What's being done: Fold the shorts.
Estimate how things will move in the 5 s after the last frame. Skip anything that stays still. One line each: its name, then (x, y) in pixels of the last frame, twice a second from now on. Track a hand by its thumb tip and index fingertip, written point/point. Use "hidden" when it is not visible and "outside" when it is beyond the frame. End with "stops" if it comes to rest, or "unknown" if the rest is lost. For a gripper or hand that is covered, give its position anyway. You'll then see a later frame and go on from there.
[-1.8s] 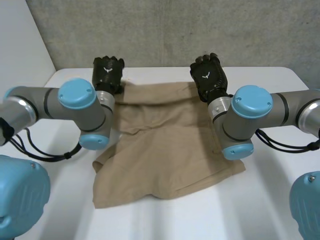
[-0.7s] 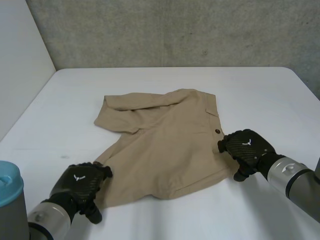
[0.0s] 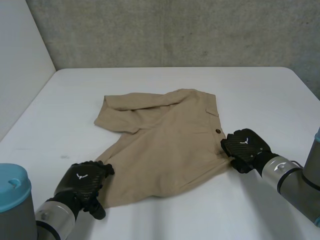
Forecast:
tan shorts: (164, 146) (164, 146) (166, 145) (157, 138) (164, 155) (167, 161) (167, 160) (165, 114) (163, 43) (165, 132) (170, 163)
left robot hand: (102, 217)/(113, 173) (108, 209)/(115, 181) (108, 190)/(112, 178) (84, 121)/(85, 113) (99, 135)/(100, 129) (104, 143)/(105, 138) (105, 142)/(105, 136) (106, 142)/(106, 135) outside (95, 168)/(96, 161) (95, 211)/(102, 195)
right robot hand: (233, 163)/(229, 155) (234, 164)/(230, 157) (234, 166)/(230, 159) (262, 117)/(259, 111) (248, 155)/(242, 145) (248, 180)/(232, 156) (246, 170)/(236, 152) (245, 161)/(239, 149) outside (237, 152)/(228, 141) (252, 191)/(239, 178)

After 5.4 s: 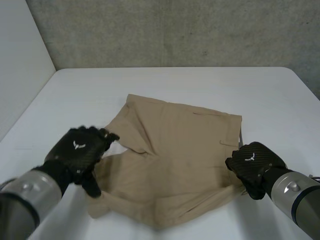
tan shorts: (169, 163) (166, 170) (166, 170) (166, 170) (165, 170) (163, 170) (163, 169) (162, 168) (165, 164) (167, 161) (170, 157)
left robot hand: (97, 194)/(118, 138) (110, 144)/(127, 107) (111, 139)/(123, 112) (108, 132)/(117, 112) (110, 133)/(114, 125) (97, 146)/(101, 135) (100, 192)/(108, 163) (102, 239)/(115, 190) (105, 204)/(114, 169) (108, 169)/(114, 147) (110, 134)/(113, 125)
right robot hand: (250, 192)/(237, 176) (246, 194)/(234, 180) (245, 195)/(234, 181) (244, 194)/(234, 180) (244, 194)/(234, 180) (242, 195)/(232, 180) (238, 186)/(229, 172) (234, 177)/(226, 164) (241, 168)/(234, 156) (248, 158)/(241, 148) (255, 149)/(249, 140)

